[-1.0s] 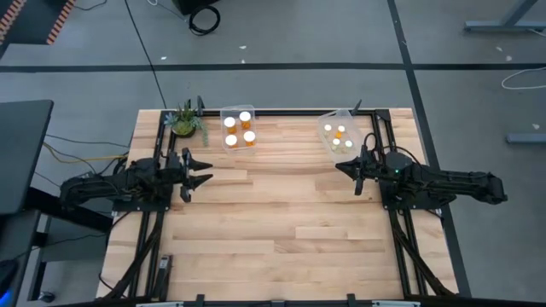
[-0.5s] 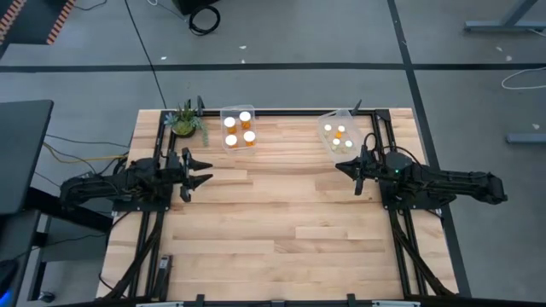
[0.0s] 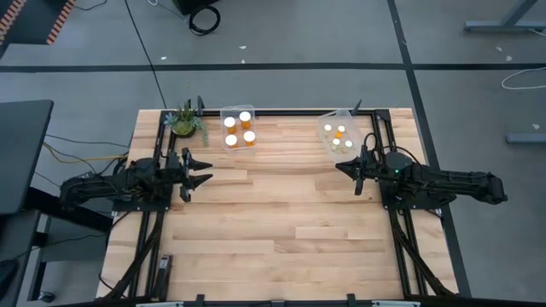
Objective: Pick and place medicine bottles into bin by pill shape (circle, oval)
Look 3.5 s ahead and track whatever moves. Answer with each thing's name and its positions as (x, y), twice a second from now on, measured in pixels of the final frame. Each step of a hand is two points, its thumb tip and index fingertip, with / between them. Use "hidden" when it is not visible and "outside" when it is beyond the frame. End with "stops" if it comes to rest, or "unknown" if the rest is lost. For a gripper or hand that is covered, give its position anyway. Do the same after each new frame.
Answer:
human hand: outside outside outside outside outside (0, 289)/(3, 276) (0, 269)/(5, 256) (0, 271)/(3, 258)

